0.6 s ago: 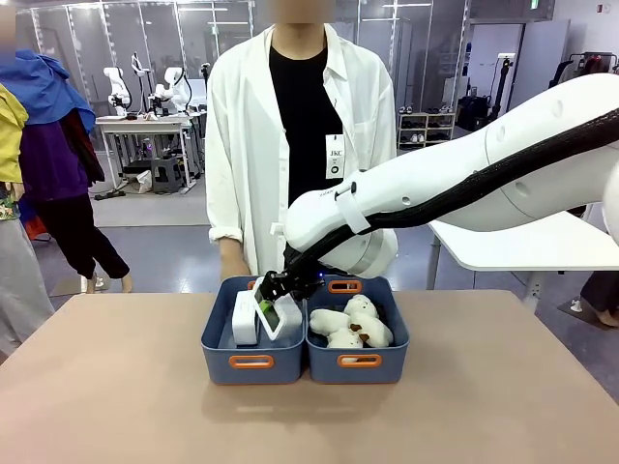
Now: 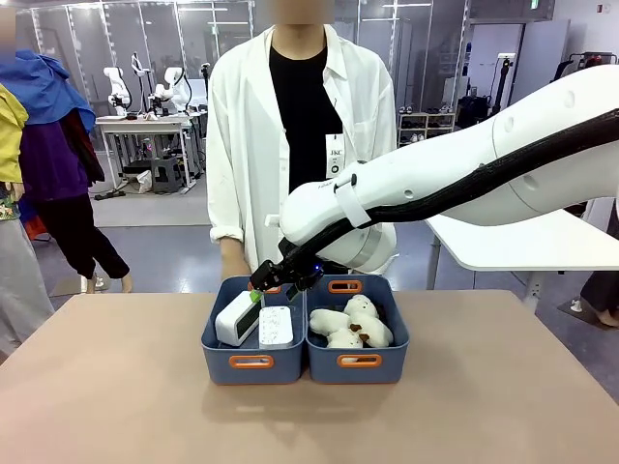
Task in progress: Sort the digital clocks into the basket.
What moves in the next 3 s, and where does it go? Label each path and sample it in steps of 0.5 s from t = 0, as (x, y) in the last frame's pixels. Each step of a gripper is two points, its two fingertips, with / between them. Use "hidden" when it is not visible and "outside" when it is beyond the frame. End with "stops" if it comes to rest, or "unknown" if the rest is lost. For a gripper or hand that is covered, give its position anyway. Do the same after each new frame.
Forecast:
robot's right gripper: (286, 299)/(253, 299) (285, 298)/(253, 298) (286, 298)/(253, 298) (288, 295)/(255, 292) (356, 268)/(340, 229) (525, 280)/(542, 227) (549, 278)/(564, 225)

